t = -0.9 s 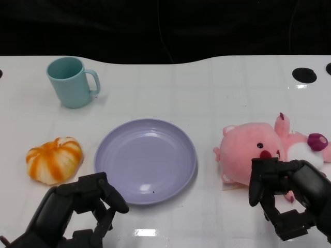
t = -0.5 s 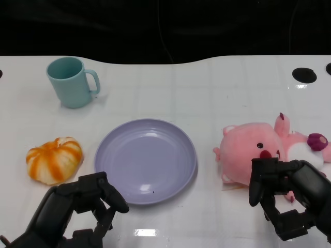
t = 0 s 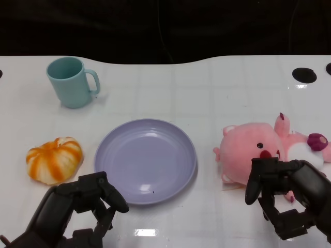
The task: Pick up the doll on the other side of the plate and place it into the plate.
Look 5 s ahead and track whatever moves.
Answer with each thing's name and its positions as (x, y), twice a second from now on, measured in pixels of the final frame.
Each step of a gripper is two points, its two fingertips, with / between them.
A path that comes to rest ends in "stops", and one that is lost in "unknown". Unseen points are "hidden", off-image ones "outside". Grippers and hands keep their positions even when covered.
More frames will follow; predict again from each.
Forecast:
pink plush doll: (272, 155) (272, 155) (272, 155) (272, 155) (272, 155) (272, 155) (272, 155) (269, 148) (265, 141) stops
right gripper: (260, 197)/(248, 204) (248, 189)/(232, 154) (257, 185)/(249, 125) (268, 183)/(263, 107) (276, 186)/(262, 111) (273, 182)/(254, 111) (268, 183)/(248, 119) (260, 168)/(245, 113) (250, 156)/(240, 108) (246, 153)/(239, 110) (243, 152)/(239, 114)

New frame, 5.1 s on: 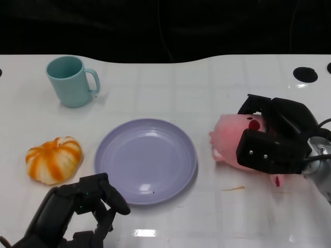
pink plush doll: (263, 143) (259, 128) (250, 109) (204, 100) (173, 122) (155, 128) (144, 138) stops
left gripper: (114, 208)/(128, 213) (115, 208)/(129, 212) (115, 207)/(129, 211) (118, 205)/(132, 210) (122, 207)/(136, 211) (124, 208)/(138, 213) (125, 207)/(139, 212) (123, 207)/(138, 211) (118, 206)/(133, 211) stops
right gripper: (242, 153)/(238, 115) (239, 139)/(237, 98) (232, 122)/(230, 79) (188, 116)/(178, 70) (160, 136)/(144, 94) (145, 145)/(125, 96) (135, 141)/(115, 85) (141, 137)/(119, 78) (169, 148)/(148, 85) (204, 150)/(188, 122) (249, 178)/(234, 178)

